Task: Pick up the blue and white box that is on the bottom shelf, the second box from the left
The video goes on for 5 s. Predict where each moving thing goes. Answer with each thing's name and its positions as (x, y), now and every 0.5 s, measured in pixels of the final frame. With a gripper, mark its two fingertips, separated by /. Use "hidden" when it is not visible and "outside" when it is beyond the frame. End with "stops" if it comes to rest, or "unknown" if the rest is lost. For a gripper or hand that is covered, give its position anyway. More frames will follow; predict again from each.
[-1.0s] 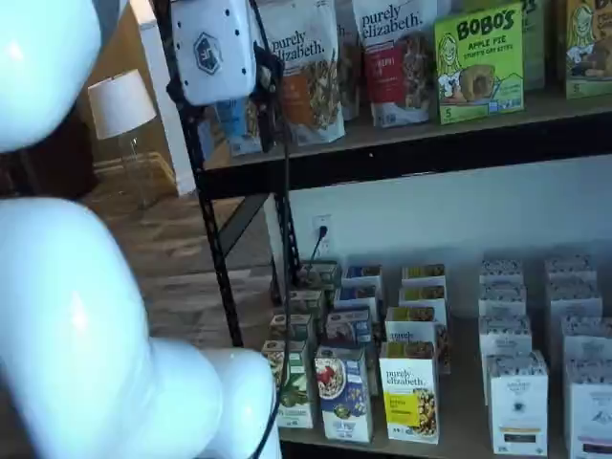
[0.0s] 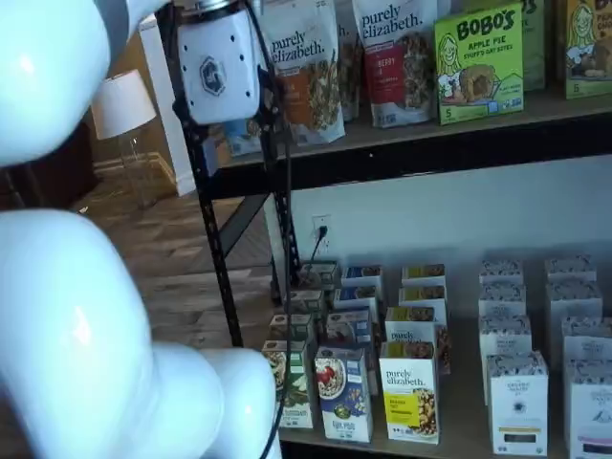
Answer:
gripper: (215, 167)/(269, 162) (226, 188)/(279, 181) (236, 207)/(287, 201) (241, 229)/(289, 226) (246, 259)/(293, 258) (256, 283)/(301, 281) (264, 299)/(307, 299) (271, 316)/(313, 315) (276, 321)/(317, 319) (273, 327)/(312, 327) (274, 339)/(313, 339)

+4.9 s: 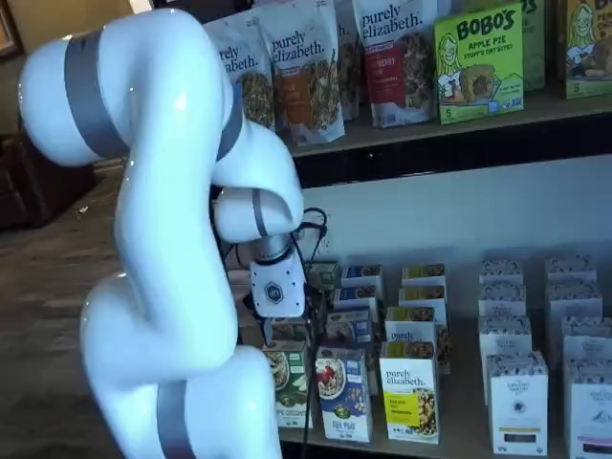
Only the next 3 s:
gripper: (273, 338)/(312, 338) (284, 340)/(322, 340) (298, 347)/(336, 346) (302, 358)/(339, 359) (308, 361)/(343, 361) (310, 358)/(345, 358) (310, 352)/(344, 351)

